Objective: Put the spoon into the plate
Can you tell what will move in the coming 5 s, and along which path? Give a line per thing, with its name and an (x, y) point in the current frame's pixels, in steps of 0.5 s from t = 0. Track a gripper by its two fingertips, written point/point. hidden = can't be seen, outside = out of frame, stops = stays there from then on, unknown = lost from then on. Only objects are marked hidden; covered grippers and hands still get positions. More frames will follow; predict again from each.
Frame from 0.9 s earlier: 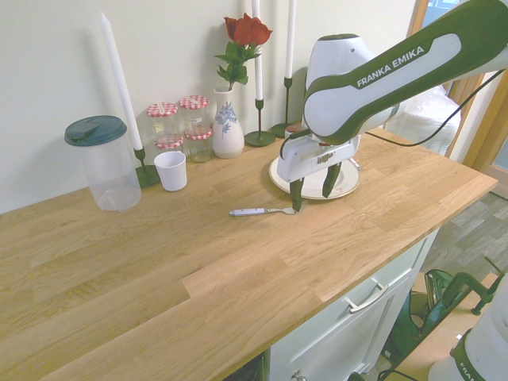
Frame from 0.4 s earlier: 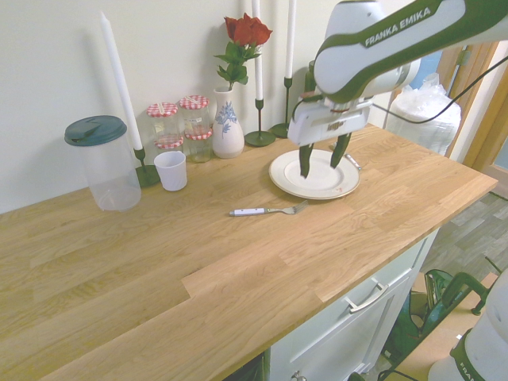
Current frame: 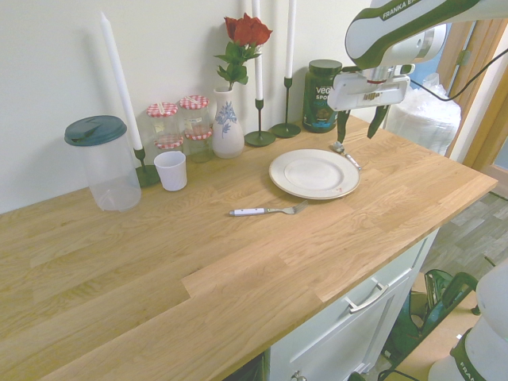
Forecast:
white-handled spoon: (346, 156) (346, 156) (346, 156) (346, 156) (346, 156) (348, 156) (353, 156) (356, 132) (328, 135) (315, 163) (316, 172)
robot gripper: (341, 144)/(369, 138) (355, 148)/(383, 144) (352, 158)/(378, 155) (348, 159)/(374, 158) (346, 161)/(368, 161) (348, 161)/(363, 161) (353, 161)/(359, 161) (356, 137)/(362, 136) (329, 141)/(335, 139) (317, 170)/(323, 167) (318, 180)/(324, 176)

